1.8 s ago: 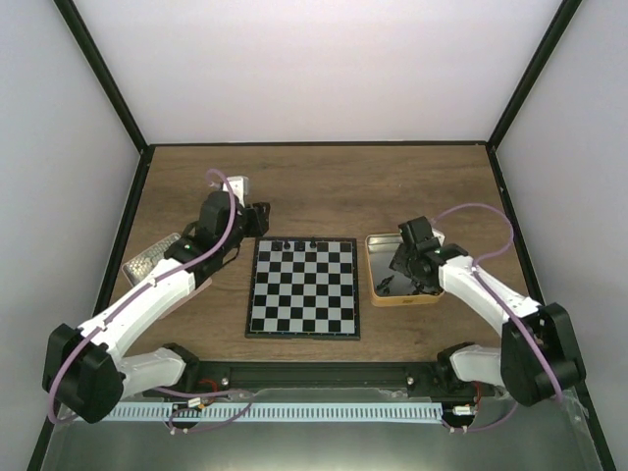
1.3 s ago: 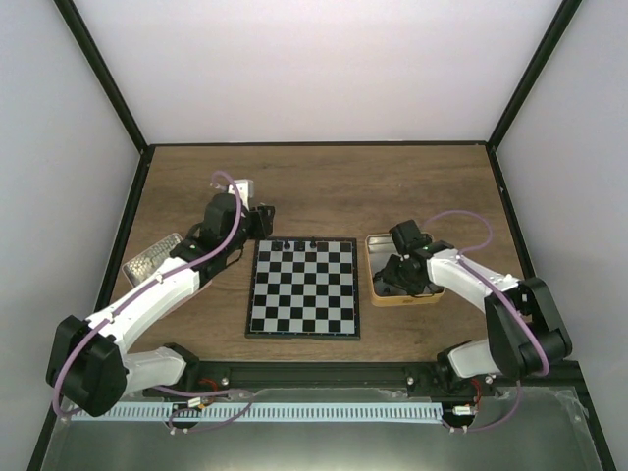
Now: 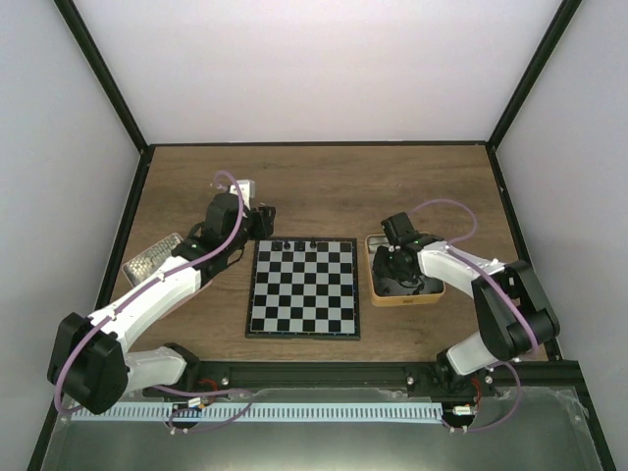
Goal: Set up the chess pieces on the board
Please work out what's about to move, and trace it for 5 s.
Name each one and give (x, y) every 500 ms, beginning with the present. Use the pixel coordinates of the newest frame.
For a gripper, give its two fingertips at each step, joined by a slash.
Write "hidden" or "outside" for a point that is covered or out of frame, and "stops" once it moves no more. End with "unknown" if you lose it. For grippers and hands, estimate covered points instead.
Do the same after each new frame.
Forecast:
black chess piece: hidden hidden (341, 229) (323, 234) (308, 239) (306, 240) (304, 241) (305, 227) (307, 212) (307, 206) (300, 206)
left gripper: (272, 228)/(274, 208) (272, 228)/(274, 208) (297, 219)/(299, 207) (314, 221)/(316, 214) (313, 232)/(316, 225) (308, 237)/(311, 230) (305, 240)/(308, 232) (303, 225)/(305, 218) (300, 208)/(302, 202) (298, 201)/(299, 195) (292, 204)/(292, 198)
right gripper: (382, 277)/(377, 269) (381, 273)/(376, 266) (355, 249)/(353, 243) (323, 242)/(324, 236) (308, 246)/(309, 241) (306, 246)/(307, 240) (303, 247)/(306, 239) (308, 235)/(310, 228) (314, 221)/(316, 216) (316, 214)/(317, 209) (316, 214)/(316, 209)

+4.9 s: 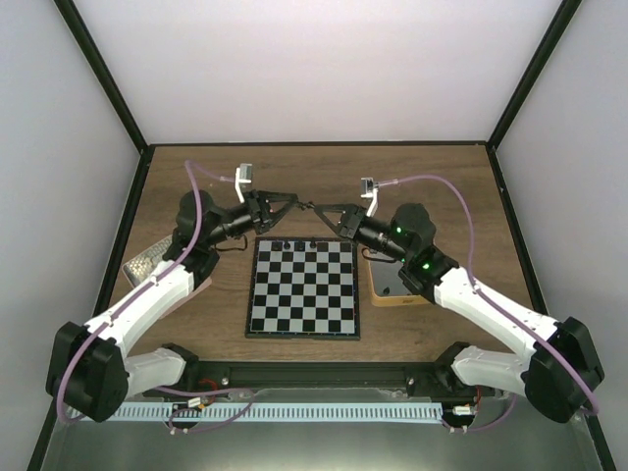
black chess piece: (305, 205) (266, 214) (251, 219) (253, 220) (255, 221) (263, 224) (280, 226) (297, 227) (309, 228) hidden hidden
left gripper: (296, 202)/(297, 196) (262, 215)/(262, 209) (249, 221)/(249, 215) (251, 222)/(251, 216) (253, 223)/(253, 217) (261, 225)/(262, 219) (277, 227)/(278, 221) (296, 228)/(297, 222) (321, 236)/(322, 230) (338, 251)/(342, 247) (337, 250)/(342, 247)
right gripper: (313, 210)/(314, 205) (332, 239)/(331, 231) (339, 250)/(337, 241) (338, 250)/(336, 241) (338, 249)/(335, 241) (340, 248)/(337, 240) (342, 246)/(340, 238) (345, 243)/(344, 234) (359, 245)/(358, 236) (379, 247)/(377, 239) (380, 246)/(378, 238)

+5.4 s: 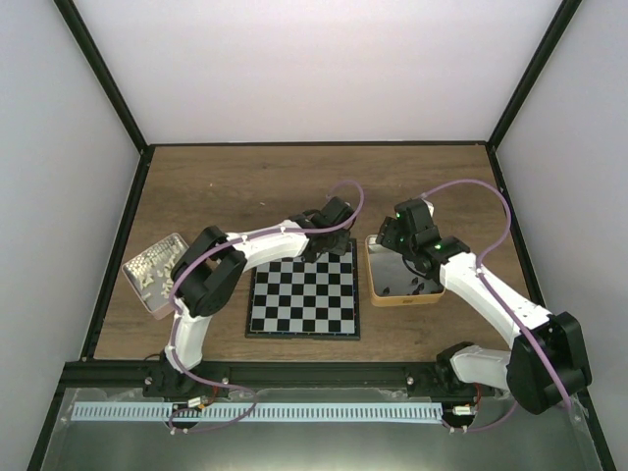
black pawn: hidden hidden hidden hidden hidden hidden hidden hidden (357, 230) (349, 232) (341, 235)
left gripper: (337, 249)/(342, 246) (336, 249)/(344, 246) (331, 243)/(339, 238) (324, 238)/(330, 223) (325, 238)/(331, 223) (326, 238)/(332, 224) (330, 231)/(335, 220) (335, 223)/(339, 215) (339, 221)/(342, 215) (340, 228)/(344, 221) (341, 235)/(345, 228)
right gripper: (380, 246)/(378, 238) (380, 246)/(378, 238) (384, 247)/(382, 239) (408, 258)/(402, 251) (408, 259)/(402, 253) (408, 261)/(401, 254) (392, 252)/(387, 246) (372, 241)/(371, 236) (357, 235)/(358, 230) (348, 237)/(349, 232) (339, 238)/(341, 234)

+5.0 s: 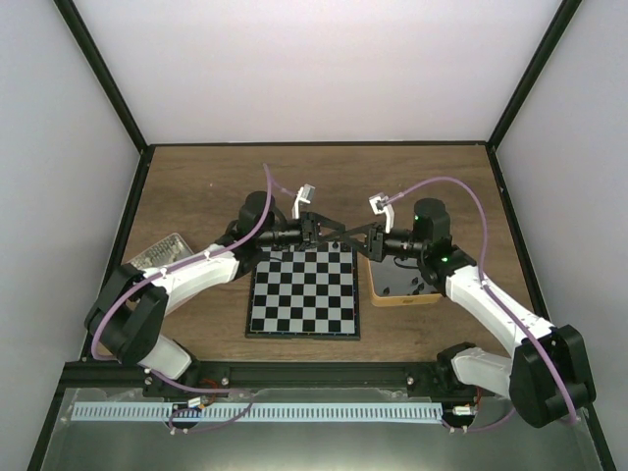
black pawn: (341, 235) (341, 230) (338, 226) (335, 224) (344, 245) hidden (345, 257) stops
left gripper: (341, 235)/(345, 228) (340, 229)/(344, 223) (338, 225)/(341, 219) (336, 222)/(339, 216) (293, 224)/(297, 214) (267, 231)/(267, 211) stops
right gripper: (339, 238)/(341, 234) (339, 233)/(341, 228) (337, 230)/(339, 225) (335, 227)/(336, 223) (346, 250)/(346, 244) (351, 256)/(349, 249) (344, 257)/(341, 251) (341, 254)/(337, 247) (343, 250)/(338, 243) (353, 241)/(352, 232) (371, 246)/(368, 238)

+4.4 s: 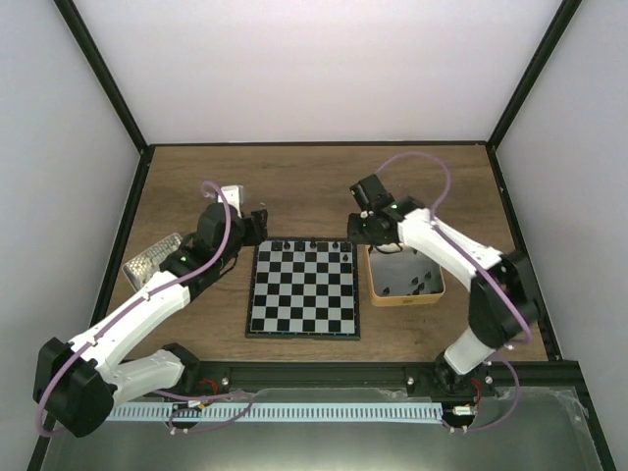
black chess piece: (428, 276) (428, 275) (427, 274) (427, 273) (383, 257) (339, 240) (307, 229) (306, 221) (305, 215) (309, 221) (315, 233)
left gripper: (265, 232)/(266, 211) (267, 232)/(268, 212) (269, 233)/(270, 212) (271, 234)/(273, 213) (286, 230)/(288, 214) (301, 226)/(304, 216) (311, 223)/(314, 216) (307, 216)/(310, 208) (305, 210)/(308, 202) (295, 211)/(298, 203) (277, 217)/(279, 207)
right gripper: (350, 240)/(349, 232) (368, 245)/(366, 237) (386, 250)/(382, 242) (404, 255)/(398, 247) (369, 247)/(366, 240) (333, 238)/(333, 232) (306, 233)/(307, 227) (306, 226)/(308, 221) (303, 220)/(306, 214) (309, 227)/(310, 222) (319, 247)/(319, 241)

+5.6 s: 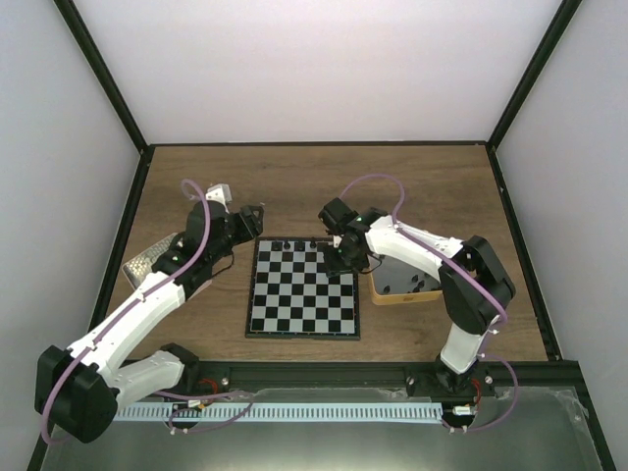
right gripper: (330, 273)/(327, 265) (323, 273)/(319, 266) (322, 271)/(317, 264) (318, 262)/(313, 256) (313, 252)/(308, 246) (313, 252)/(308, 246) (314, 250)/(309, 244) (317, 244)/(310, 239) (317, 250)/(310, 245) (318, 246)/(311, 241) (319, 243)/(312, 238)

